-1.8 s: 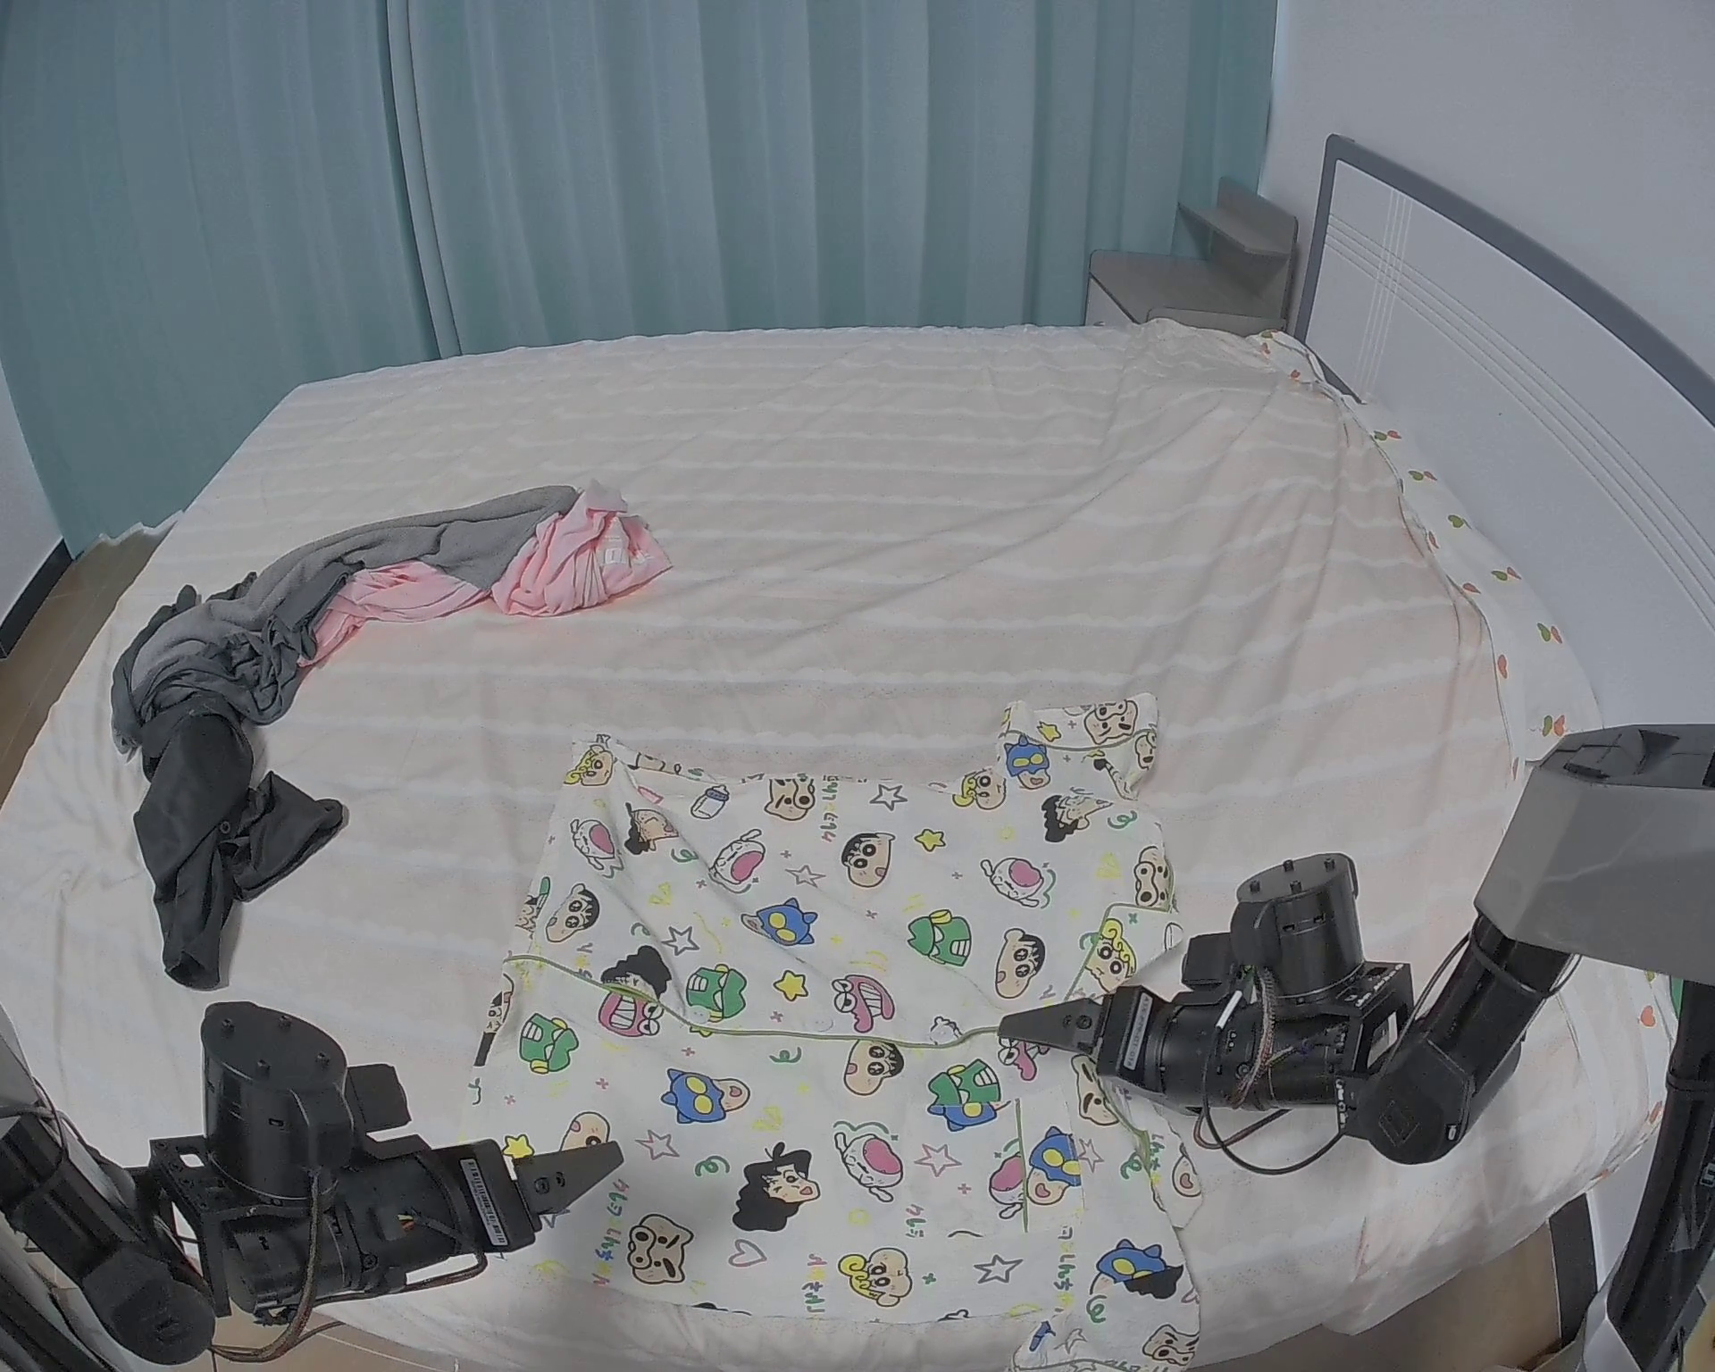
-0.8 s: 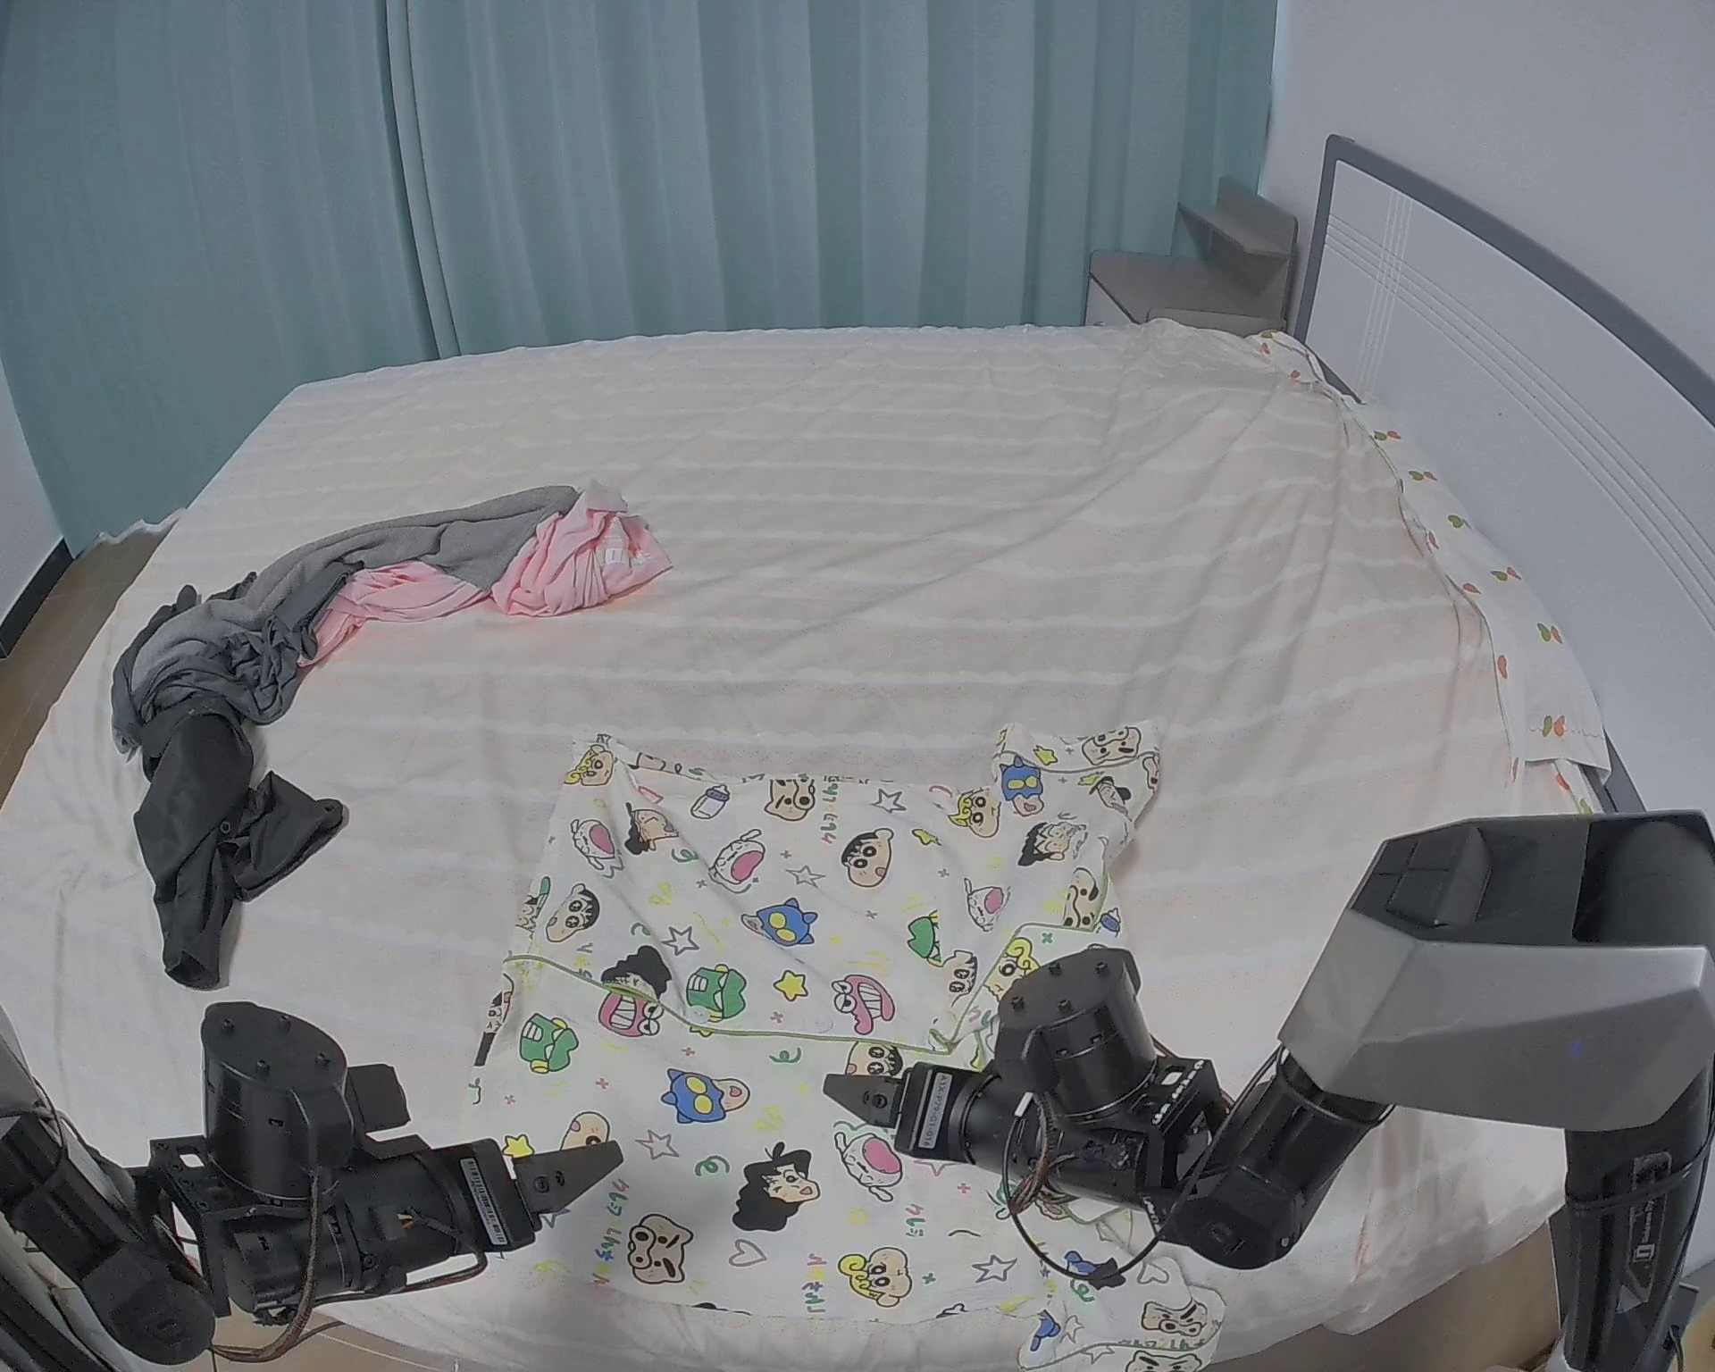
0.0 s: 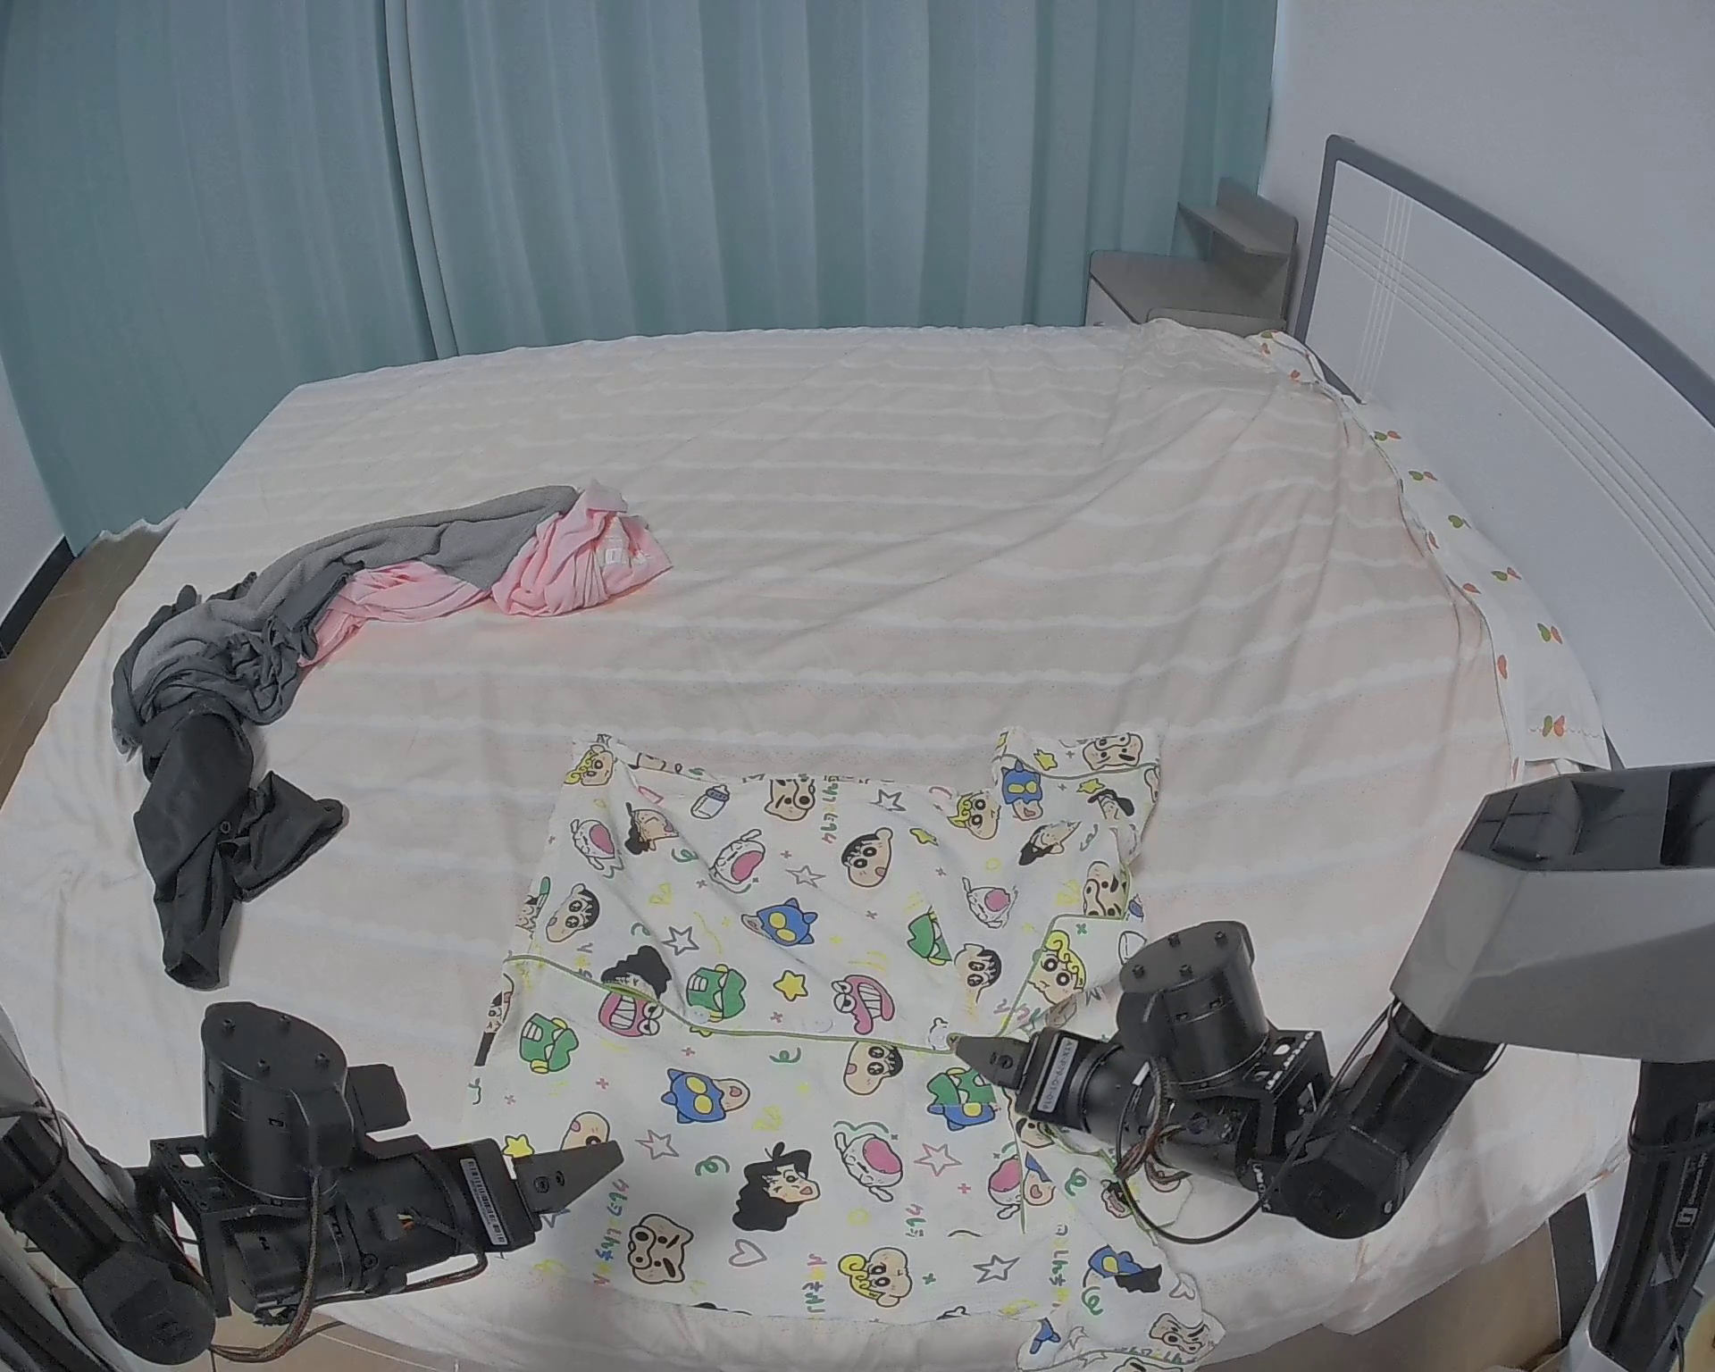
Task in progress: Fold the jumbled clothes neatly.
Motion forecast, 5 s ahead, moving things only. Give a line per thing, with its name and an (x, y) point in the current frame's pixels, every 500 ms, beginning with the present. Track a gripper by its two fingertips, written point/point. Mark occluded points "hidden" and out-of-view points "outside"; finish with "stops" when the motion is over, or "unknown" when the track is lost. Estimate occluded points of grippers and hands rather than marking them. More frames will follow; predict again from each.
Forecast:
white cartoon-print pajama shirt: (852, 1048) (852, 1048) (852, 1048) (852, 1048) (852, 1048) (856, 1048) (866, 1046) (881, 1043) (896, 1041) (909, 1040) (911, 1040)
robot's right gripper: (970, 1027)/(1082, 1061) (1072, 965)/(1168, 1015) (1094, 1014)/(1189, 1052) (1028, 1010)/(1127, 1045) (1070, 1032)/(1087, 1038) (1101, 1038)/(1106, 1039) (1160, 1008)/(1164, 1010) (1245, 983)/(1249, 985) (1313, 966)/(1317, 968) (1346, 963)/(1350, 965) (1363, 976)/(1366, 979)

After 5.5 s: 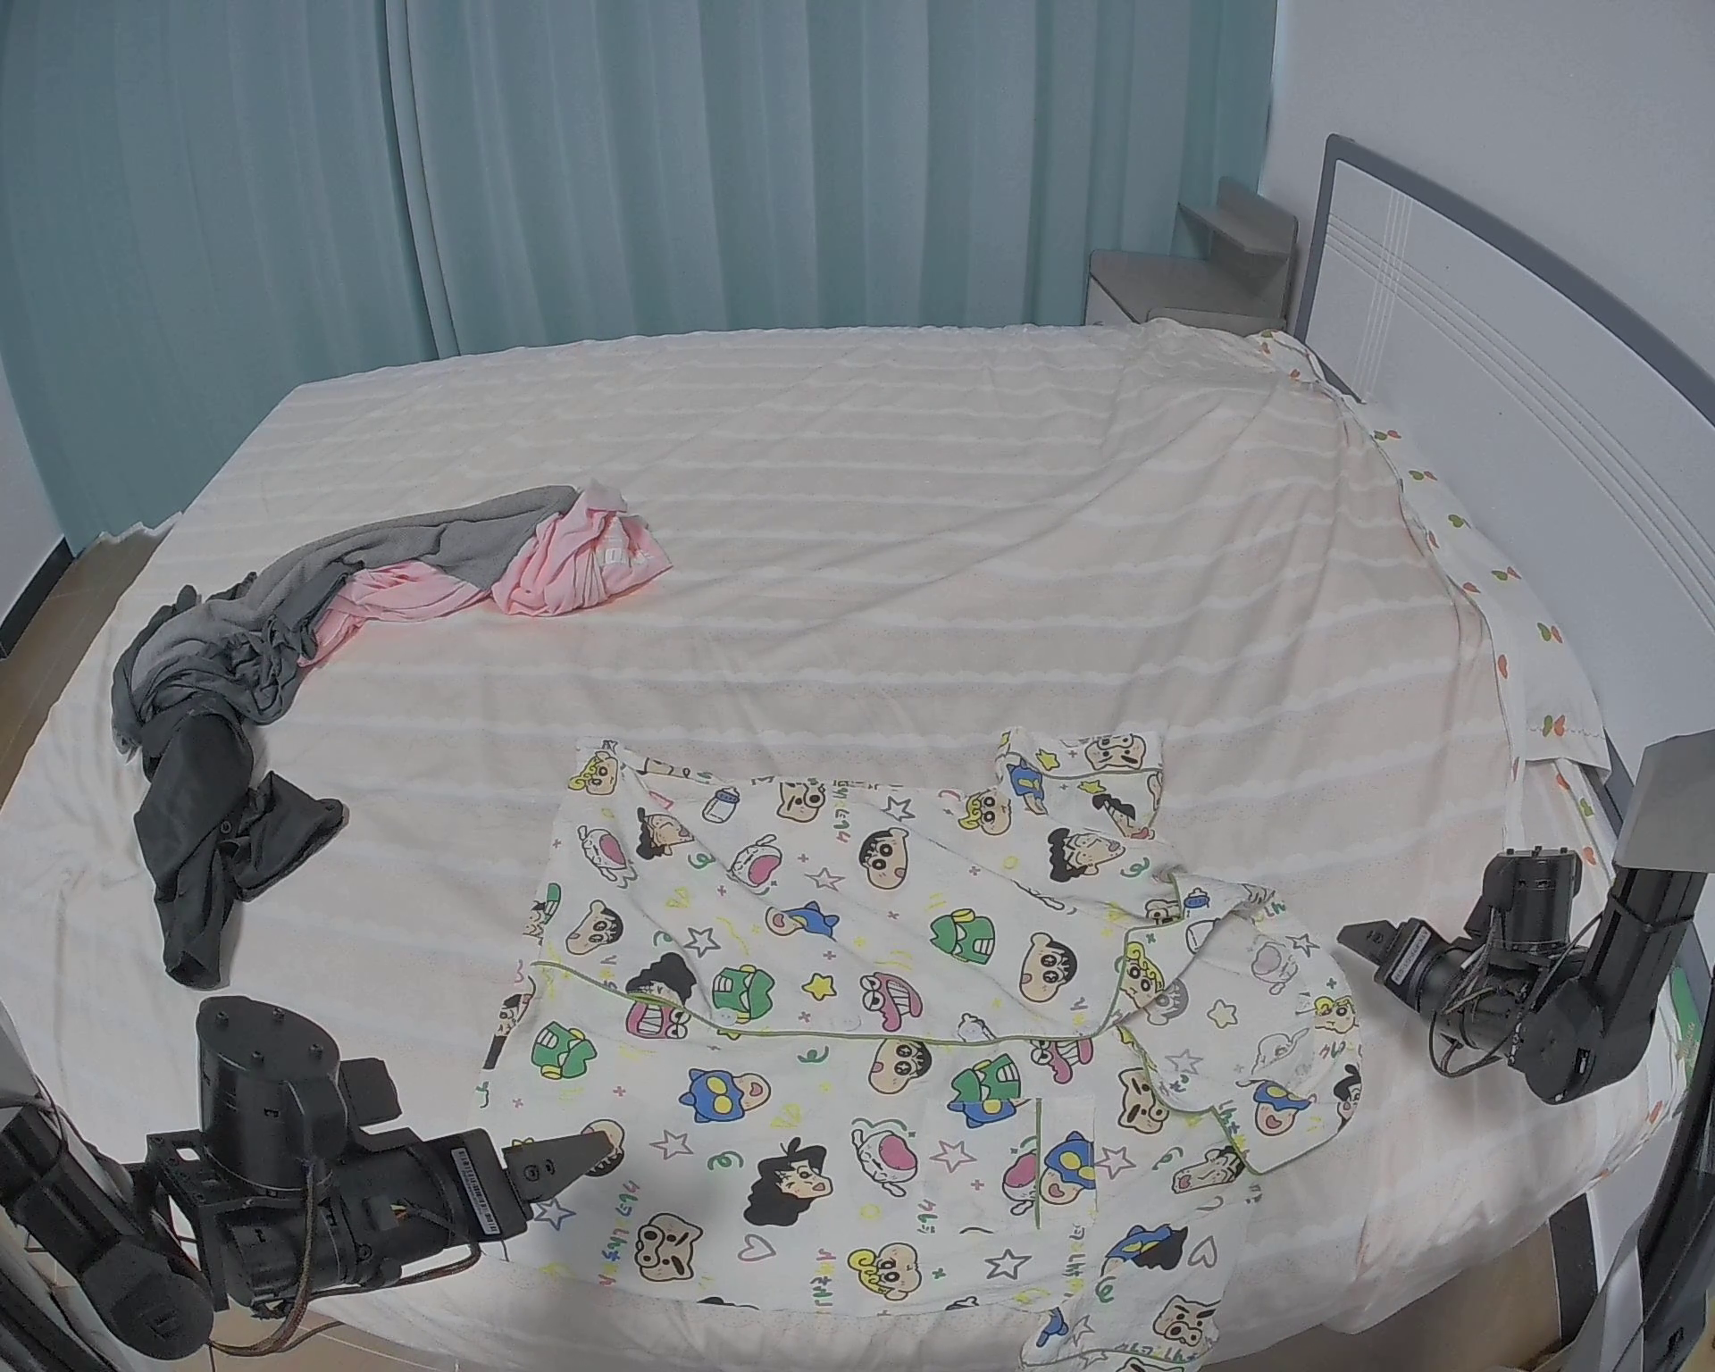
white cartoon-print pajama shirt: (914, 1040) (914, 1040) (914, 1040) (914, 1039) (914, 1037) (918, 1033) (919, 1025) (915, 990) (908, 955) (901, 920) (898, 906)
robot's left gripper: (487, 1169)/(599, 1143) (486, 1168)/(598, 1143) (487, 1169)/(599, 1143) (488, 1170)/(600, 1145) (487, 1170)/(599, 1144) (487, 1169)/(599, 1143) (492, 1171)/(605, 1147) (509, 1184)/(618, 1155) (505, 1187)/(610, 1147) (512, 1164)/(604, 1106) (512, 1165)/(601, 1104)
robot's right gripper: (1346, 919)/(1412, 978) (1288, 929)/(1361, 961) (1251, 929)/(1328, 943) (1252, 907)/(1311, 918) (1288, 883)/(1291, 883) (1320, 849)/(1323, 849) (1302, 860)/(1379, 886) (1353, 920)/(1422, 958) (1309, 1038)/(1376, 1060) (1206, 1091)/(1280, 1096) (1113, 1138)/(1195, 1132)

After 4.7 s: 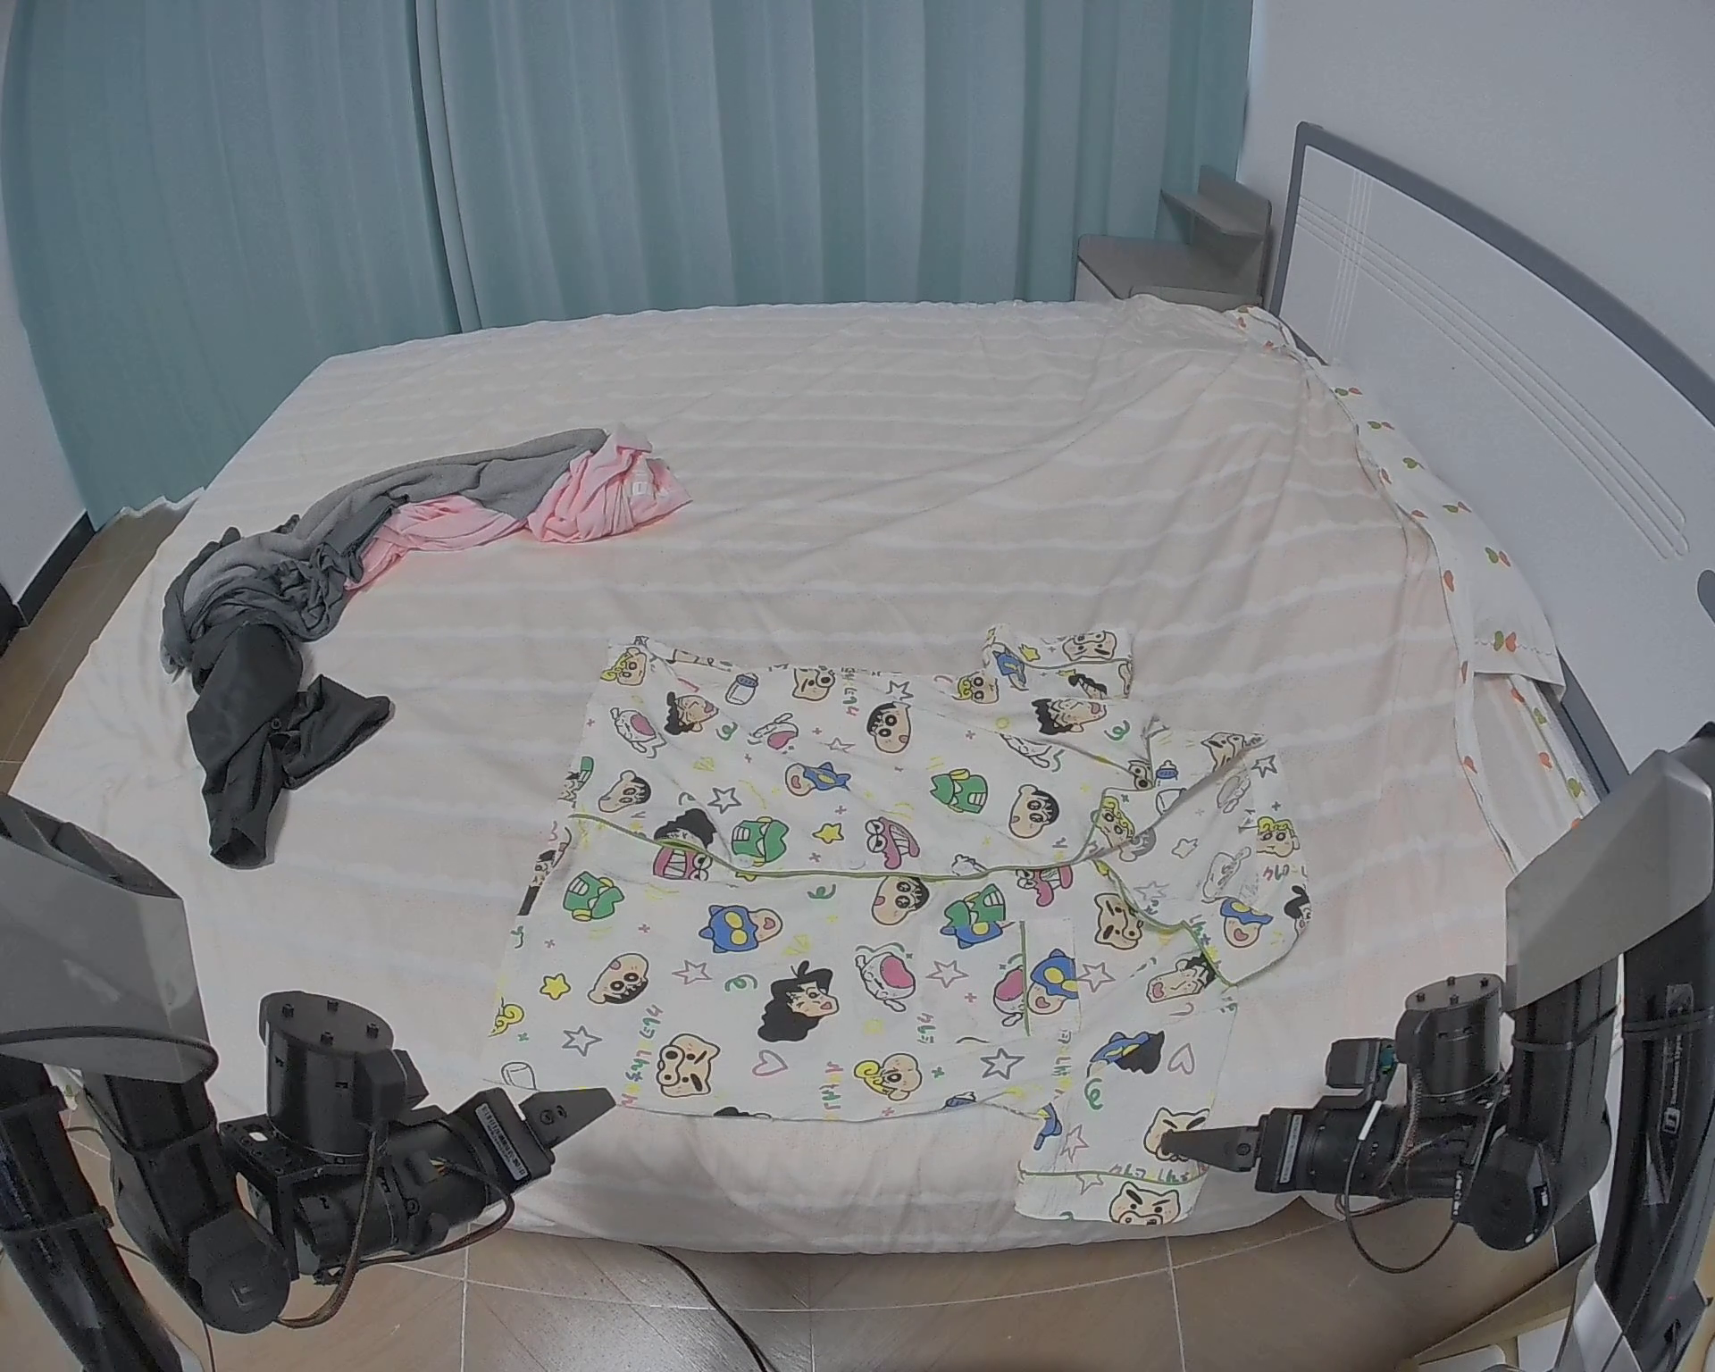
robot's left gripper: (513, 1159)/(602, 1098) (511, 1166)/(599, 1105) (509, 1166)/(598, 1105) (511, 1142)/(599, 1081) (525, 1154)/(617, 1097) (534, 1118)/(627, 1060) (543, 1082)/(640, 1026) (543, 1081)/(647, 1032) (587, 1053)/(592, 1051) (561, 1070)/(566, 1068) (554, 1110)/(559, 1109)
robot's right gripper: (1160, 1131)/(1238, 1130) (1099, 1137)/(1181, 1131) (1110, 1116)/(1151, 1113) (1154, 1144)/(1157, 1144) (1164, 1145)/(1167, 1144) (1166, 1130)/(1169, 1130) (1164, 1123)/(1167, 1123) (1164, 1121)/(1167, 1121) (1166, 1122)/(1169, 1121) (1182, 1136)/(1185, 1135) (1189, 1153)/(1192, 1152)

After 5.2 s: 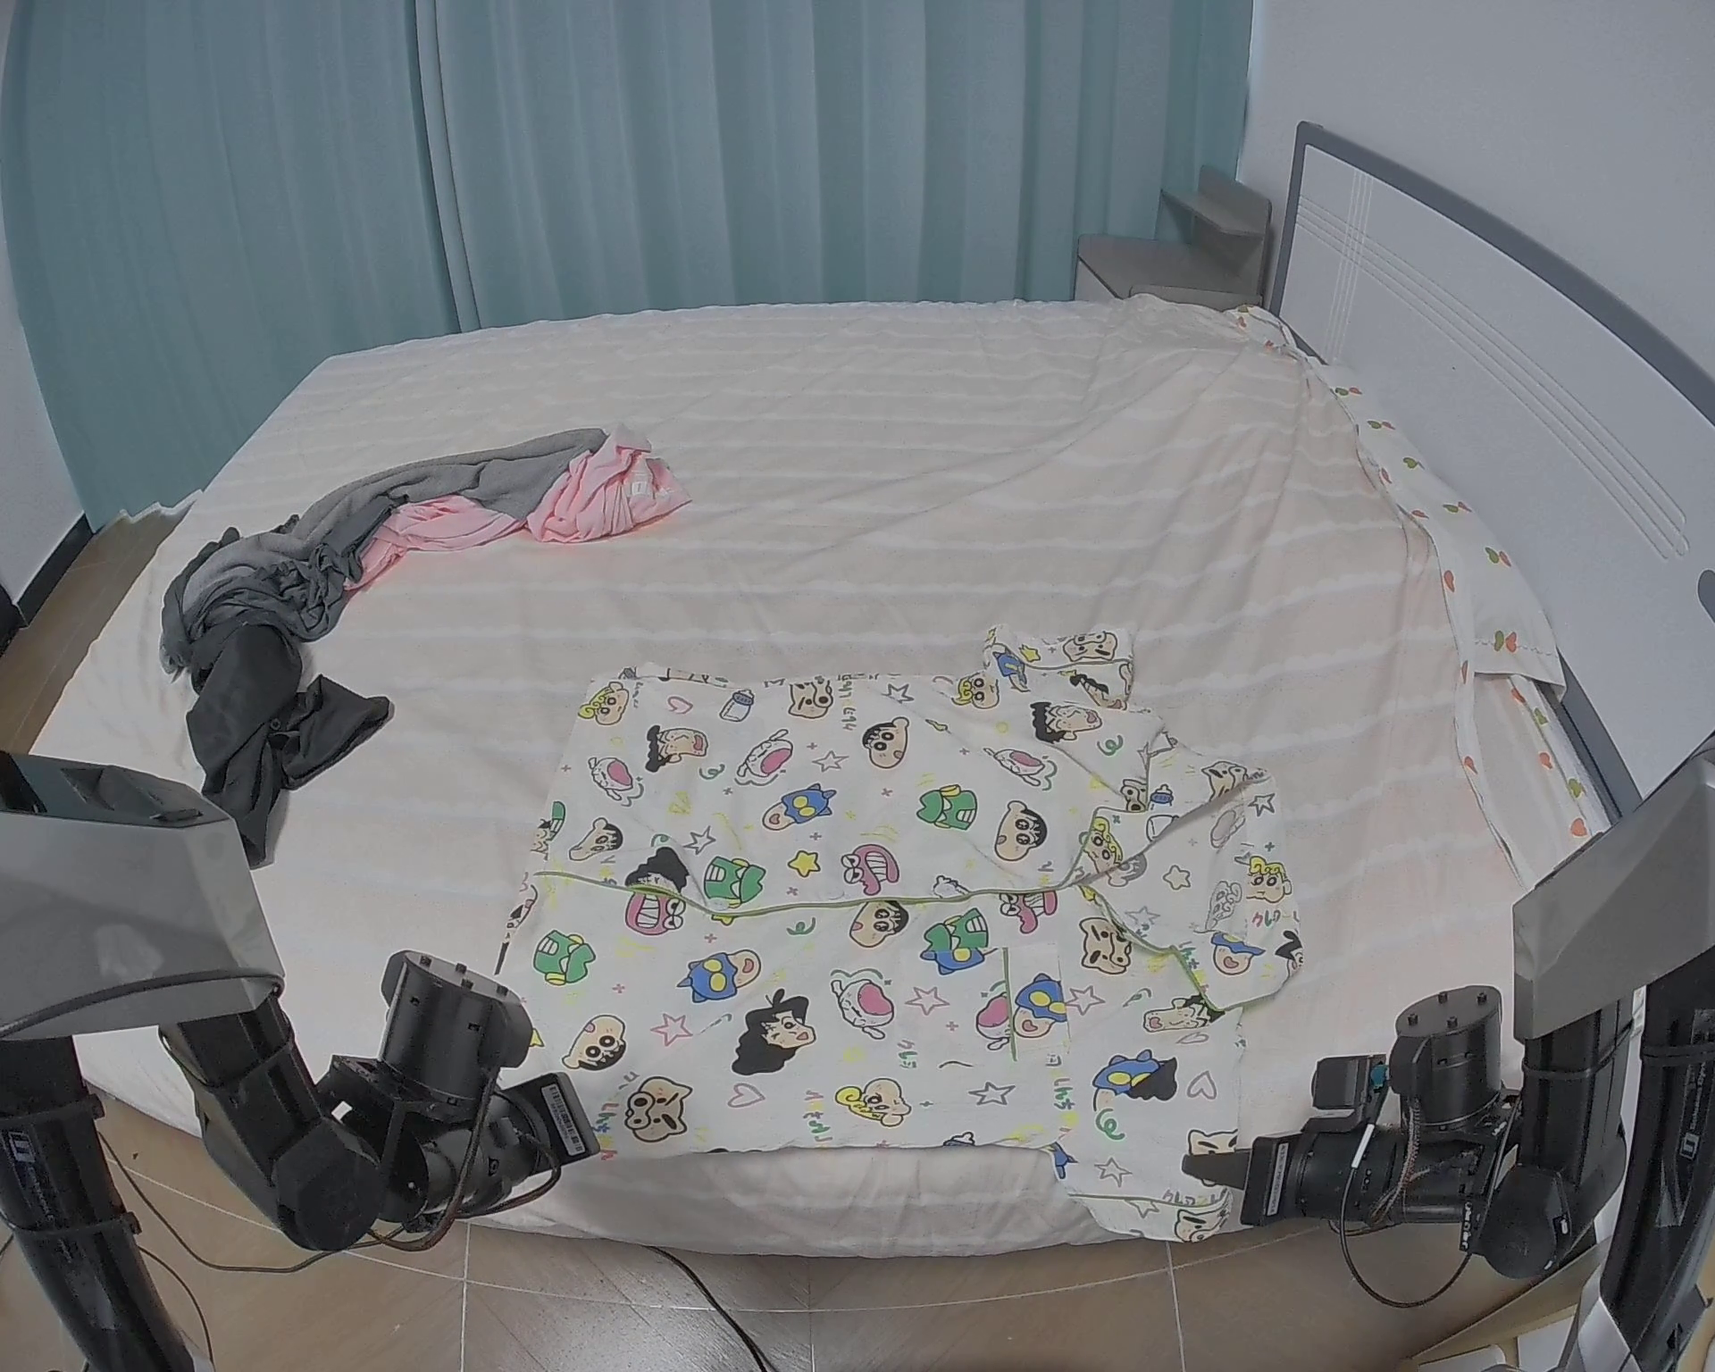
white cartoon-print pajama shirt: (892, 927) (894, 934) (896, 924) (900, 887) (902, 856) stops
robot's left gripper: (557, 1125)/(562, 1123) (558, 1146)/(563, 1144) (576, 1075)/(581, 1073) (622, 935)/(627, 932) (634, 898)/(638, 895) (641, 875)/(645, 871) (629, 874)/(654, 854) (575, 886)/(663, 812) (553, 850)/(642, 777) (510, 1002)/(591, 920) (504, 1083)/(558, 1002)
robot's right gripper: (1188, 1152)/(1191, 1152) (1195, 1198)/(1198, 1198) (1196, 1114)/(1199, 1114) (1199, 981)/(1201, 981) (1204, 887)/(1207, 888) (1217, 884)/(1219, 885) (1217, 887)/(1221, 889) (1217, 874)/(1282, 898) (1287, 850)/(1339, 897) (1234, 880)/(1281, 953) (1137, 956)/(1204, 1025)

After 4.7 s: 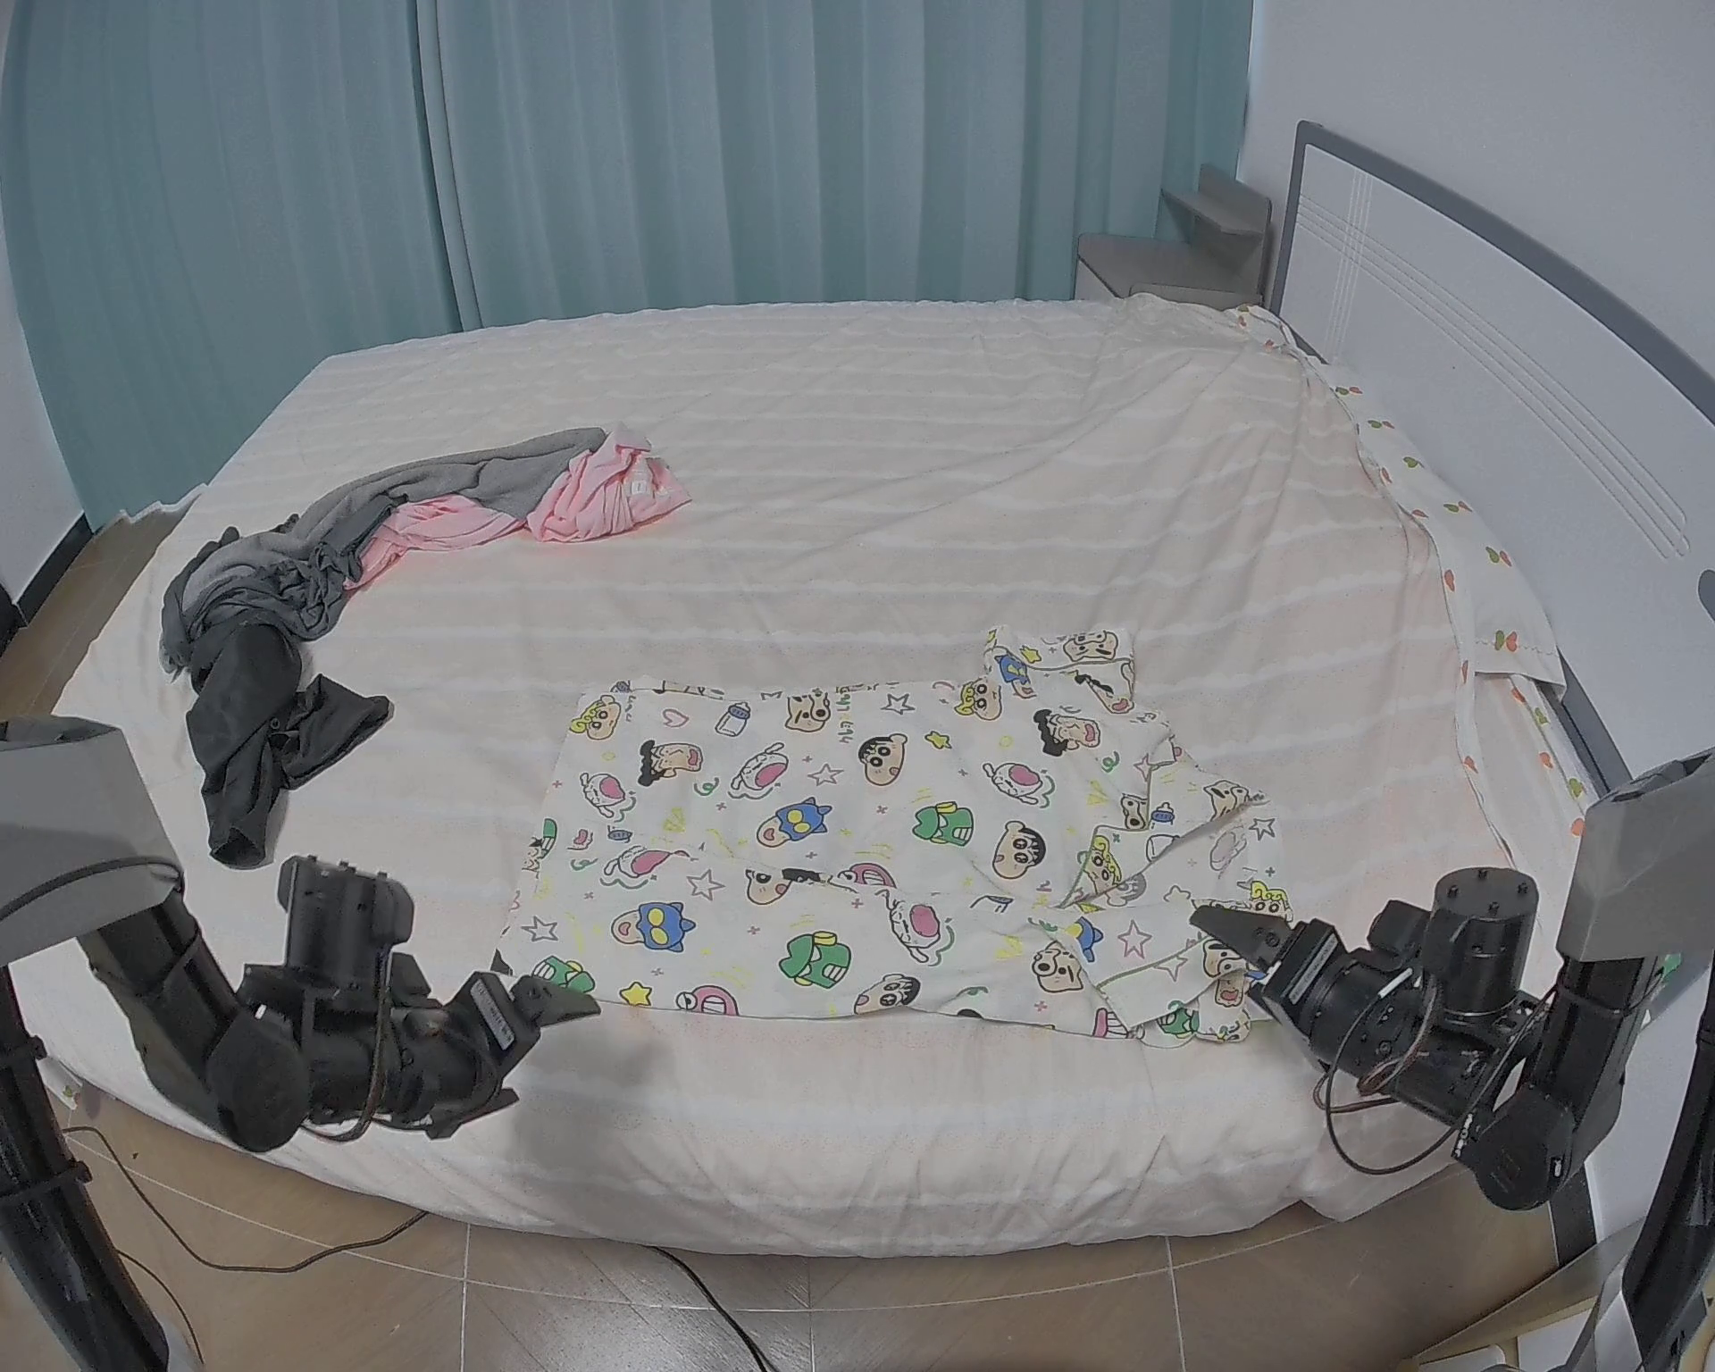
robot's left gripper: (510, 1096)/(583, 1012) (502, 1092)/(551, 1015) (505, 1130)/(556, 1053) stops
robot's right gripper: (1193, 909)/(1249, 982) (1114, 969)/(1184, 1035) (1089, 947)/(1160, 1014) (1121, 942)/(1148, 969) (1141, 940)/(1144, 943) (1138, 889)/(1141, 893) (1149, 839)/(1153, 842) (1144, 897)/(1149, 900) (1121, 980)/(1125, 982) (1087, 1020)/(1091, 1022) (1055, 988)/(1151, 1044)

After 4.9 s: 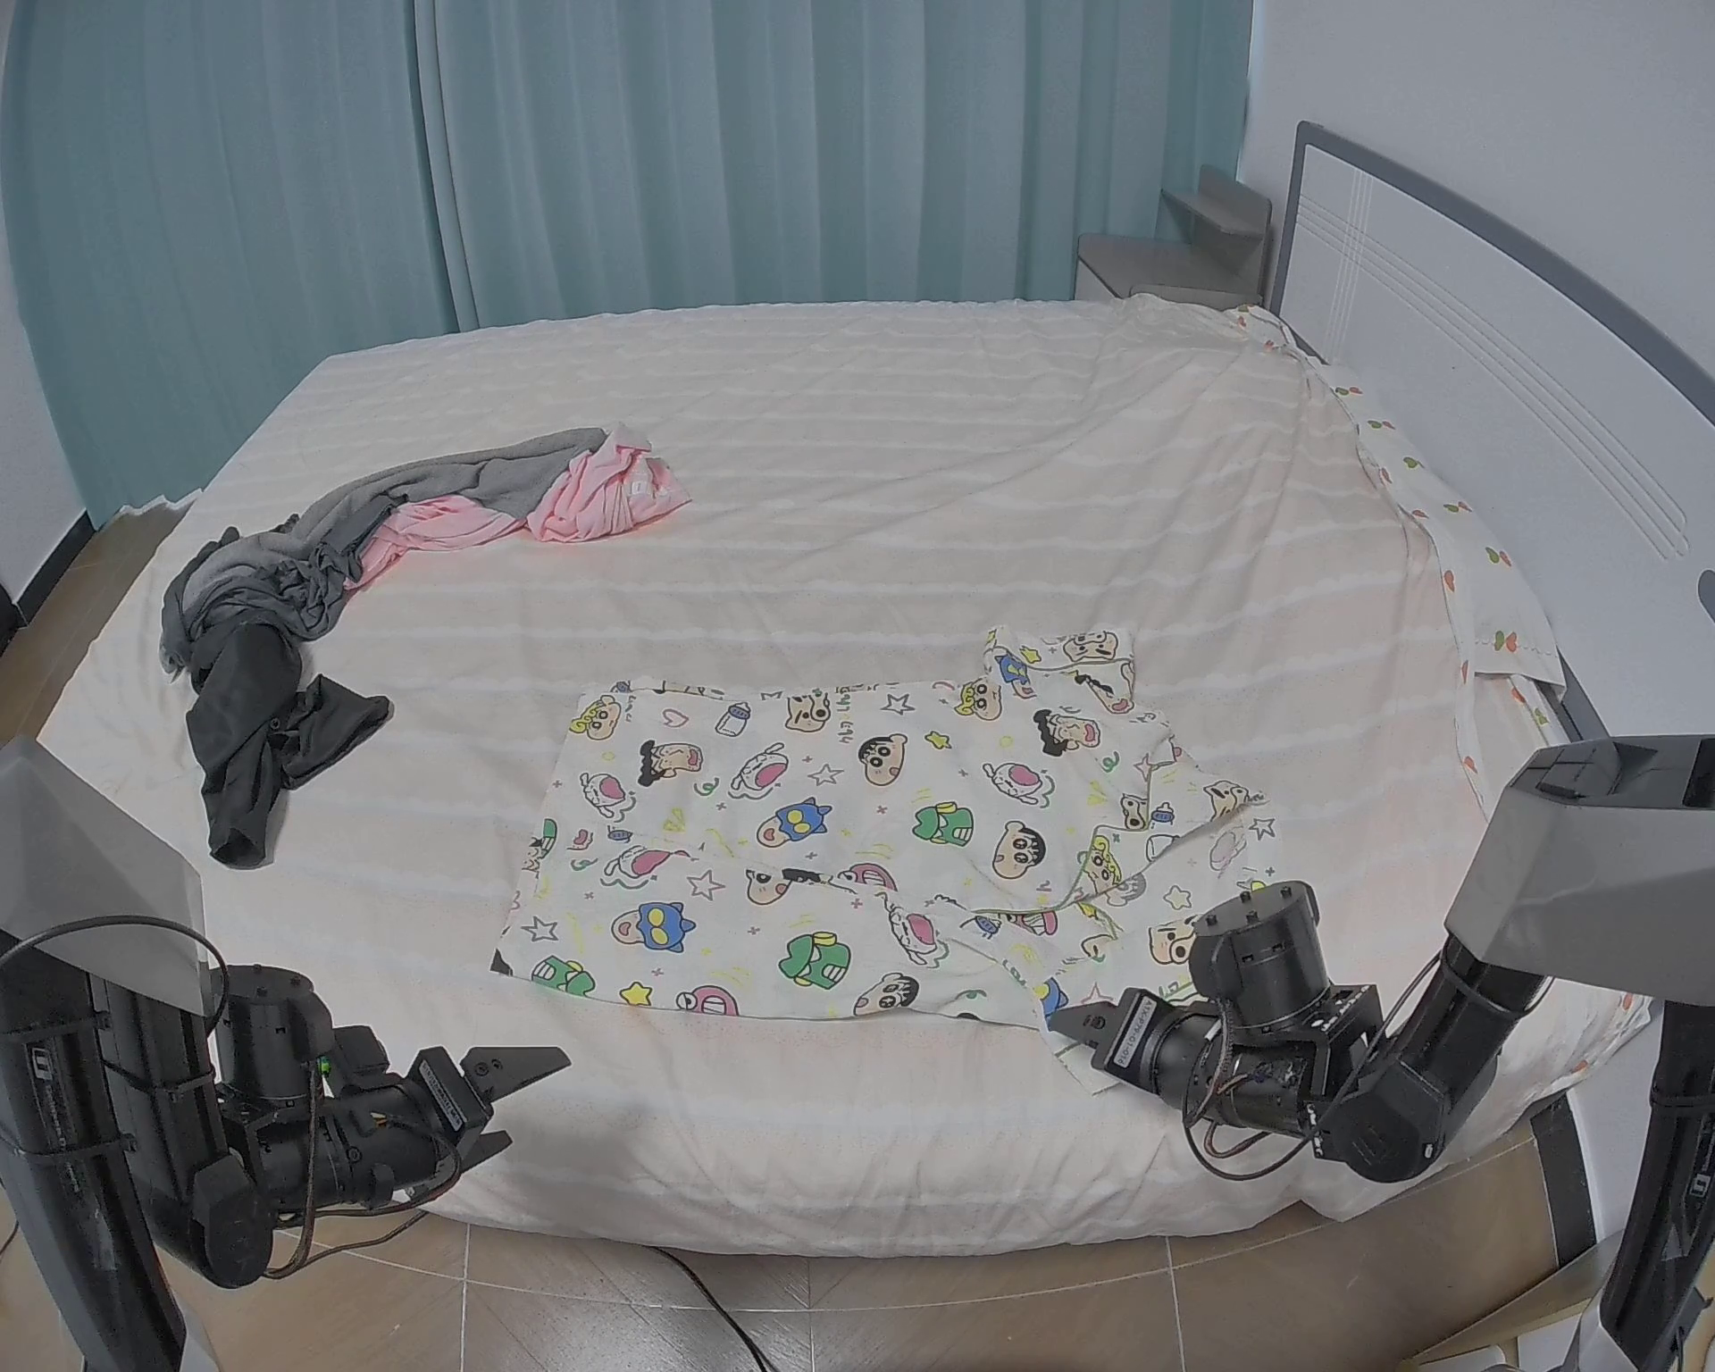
robot's right gripper: (1054, 1005)/(1142, 1052) (1128, 955)/(1212, 1018) (1150, 933)/(1220, 1008) (1154, 951)/(1221, 1031) (1129, 917)/(1187, 1002) (1155, 897)/(1216, 980) (1188, 889)/(1251, 971) (1196, 940)/(1272, 1007) (1168, 1020)/(1268, 1000) (1171, 978)/(1268, 949) (1201, 982)/(1214, 979)

